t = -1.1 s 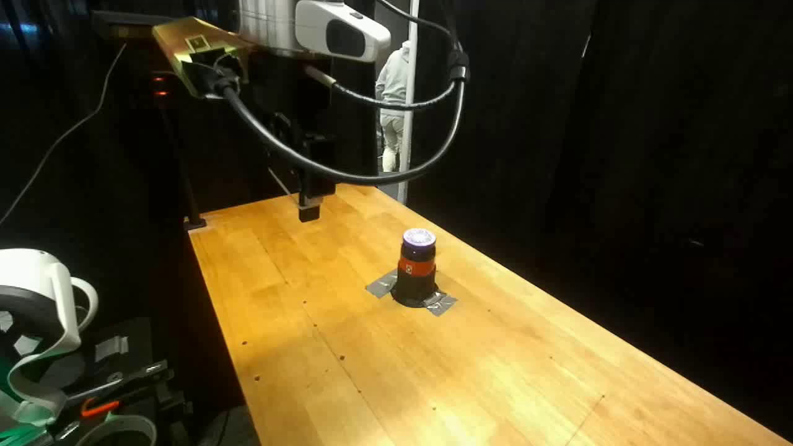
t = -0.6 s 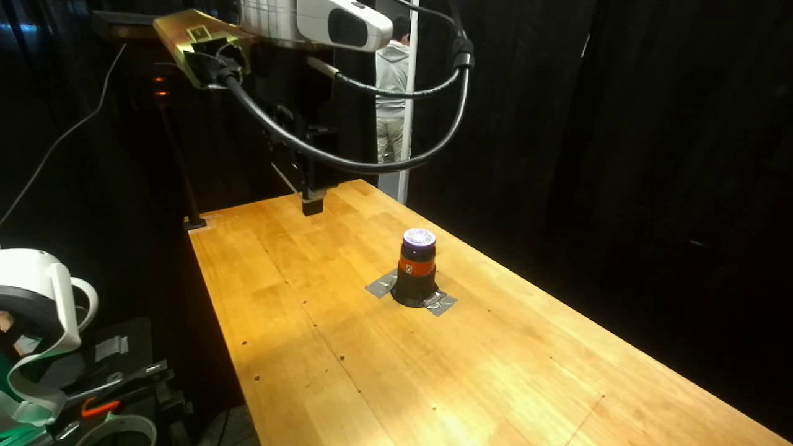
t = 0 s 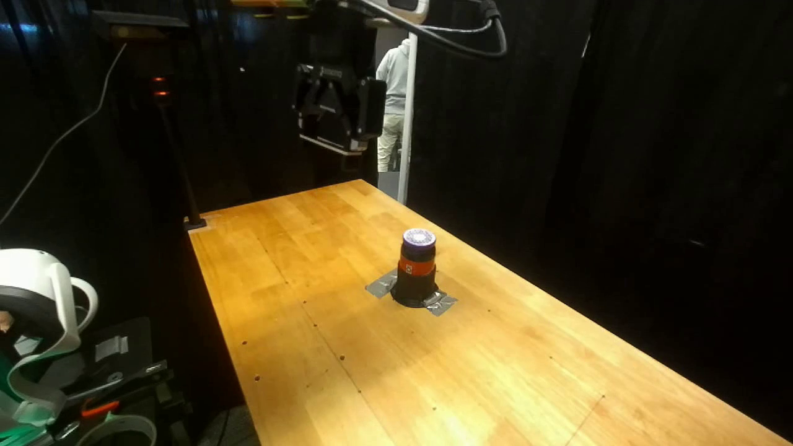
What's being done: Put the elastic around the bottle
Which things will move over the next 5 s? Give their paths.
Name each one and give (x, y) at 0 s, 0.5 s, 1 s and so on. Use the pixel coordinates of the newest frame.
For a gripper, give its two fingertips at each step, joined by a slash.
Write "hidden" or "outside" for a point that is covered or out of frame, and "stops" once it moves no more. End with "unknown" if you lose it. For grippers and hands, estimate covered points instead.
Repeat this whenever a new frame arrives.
thin elastic band: (331, 145) (385, 158) (419, 188) (431, 214) (436, 226) (435, 222) (427, 229) (424, 234) (420, 239) (413, 243) (407, 247)
gripper: (350, 170)/(310, 151) (412, 176)/(370, 162) (440, 204)/(406, 188) (446, 238)/(417, 220) (451, 244)/(424, 226) (447, 237)/(419, 218) (440, 249)/(413, 228) (436, 256)/(412, 234) (430, 261)/(407, 236) (433, 260)/(412, 236) (422, 263)/(398, 240)

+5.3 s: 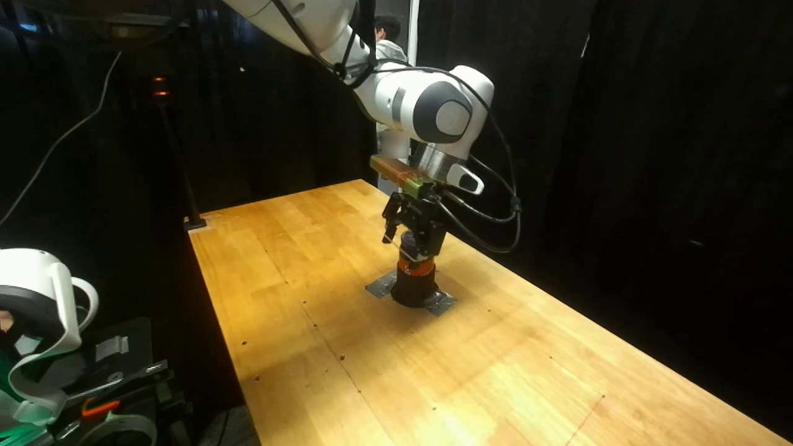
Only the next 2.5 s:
gripper: (412, 269)/(387, 244) (392, 278)/(376, 261) (396, 274)/(394, 272) (415, 269)/(413, 267) (430, 256)/(428, 255) (419, 251)/(417, 250)

